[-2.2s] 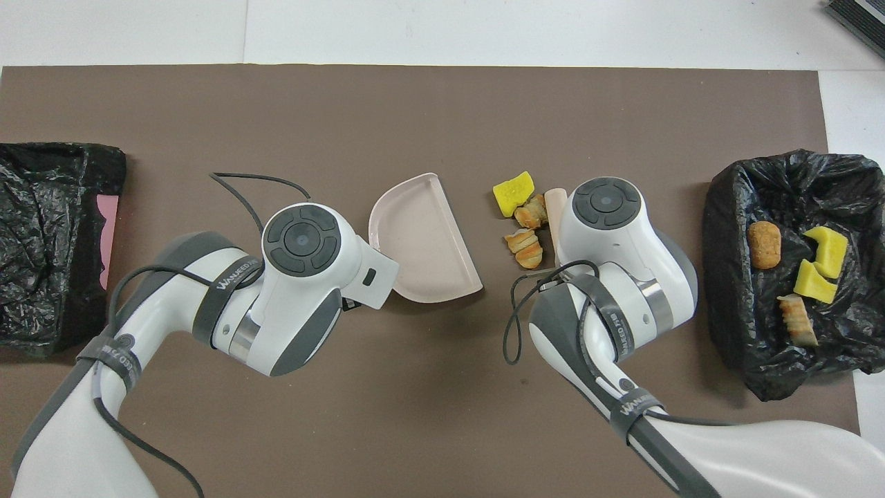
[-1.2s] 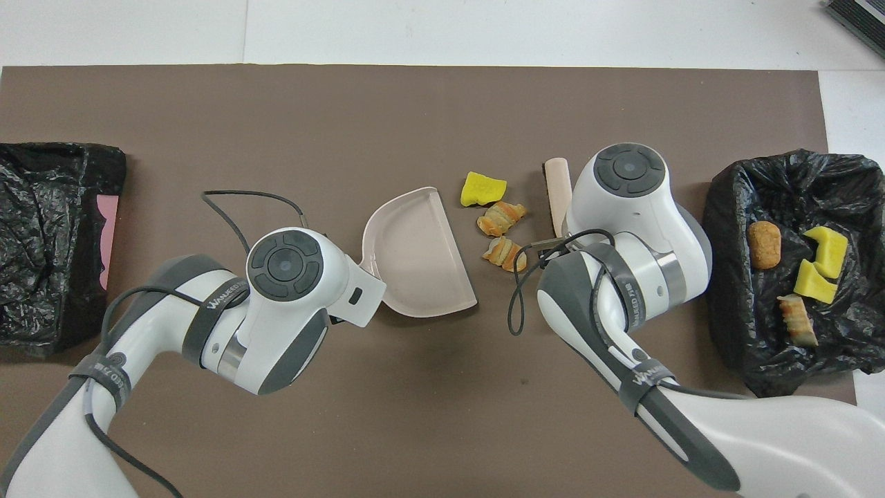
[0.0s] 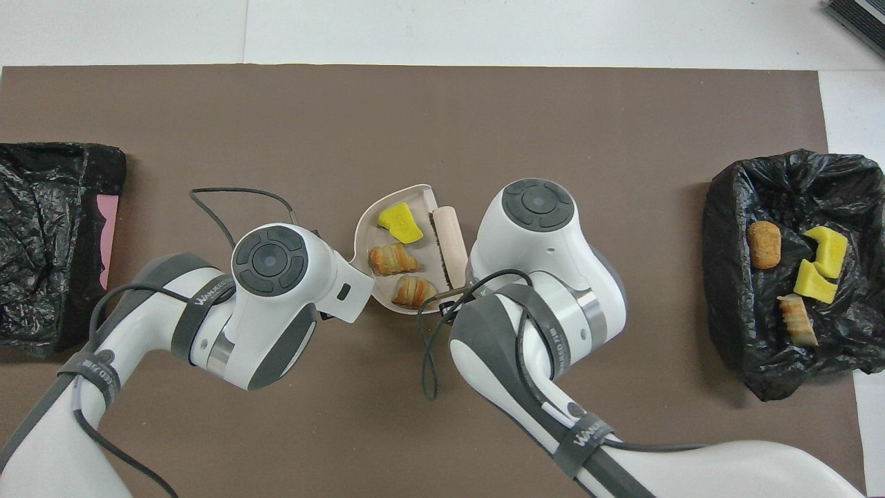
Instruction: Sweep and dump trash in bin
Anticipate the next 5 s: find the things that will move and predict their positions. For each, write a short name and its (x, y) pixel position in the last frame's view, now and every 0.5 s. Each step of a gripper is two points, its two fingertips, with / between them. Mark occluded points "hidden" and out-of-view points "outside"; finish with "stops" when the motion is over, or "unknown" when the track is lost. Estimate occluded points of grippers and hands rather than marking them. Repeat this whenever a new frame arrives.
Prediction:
beige dustpan: (396, 255) (375, 236) (304, 200) (144, 160) (18, 172) (8, 239) (4, 283) hidden hidden hidden (46, 224)
beige hand brush: (459, 284) (488, 290) (446, 338) (413, 385) (414, 394) (416, 404) stops
yellow sponge piece: (400, 221) (376, 202) (302, 165) (138, 129) (0, 136) hidden hidden hidden (0, 249) hidden hidden
small croissant: (393, 259) (369, 241) (300, 207) (144, 170) (4, 172) hidden hidden (3, 292) (5, 284) (16, 274) (18, 273)
small striped croissant: (413, 292) (393, 272) (329, 238) (181, 197) (32, 193) (3, 251) (2, 286) (21, 298) stops
robot's left gripper: (331, 283)/(326, 267) (318, 274)/(313, 258) (236, 241)/(228, 224) (66, 215)/(53, 199) outside outside outside outside outside outside outside
robot's right gripper: (483, 320)/(469, 324) (519, 325)/(505, 328) (467, 380)/(452, 382) (430, 425)/(415, 426) (424, 430)/(410, 430) (436, 418)/(389, 418) (486, 359)/(428, 353) (554, 282)/(494, 286) (660, 231)/(599, 237) (717, 218)/(652, 219) (775, 214)/(705, 211)

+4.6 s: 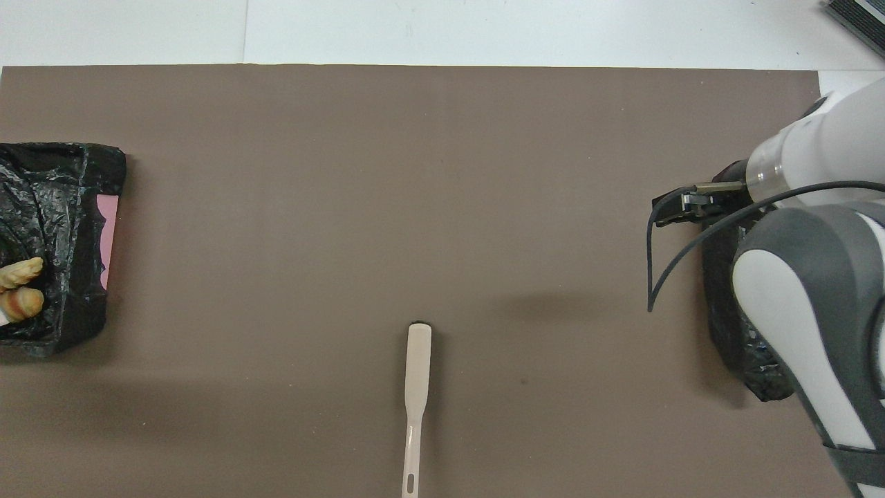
beige dustpan: hidden (46, 224) (139, 189) (246, 172) (346, 169) (407, 177) (417, 182) stops
robot's left gripper: outside outside (83, 265)/(62, 252) (225, 251)/(204, 244) (352, 244)/(332, 241) (409, 234)/(392, 233) (422, 234)/(405, 234) (426, 235)/(400, 234) (424, 222)/(372, 221) (334, 210)/(276, 206) (206, 233)/(135, 220)
robot's right gripper: (727, 217)/(661, 218) (779, 215)/(708, 211) (798, 221)/(726, 215) (821, 232)/(747, 224) (826, 233)/(750, 225) (834, 241)/(756, 233) (837, 241)/(759, 233) stops

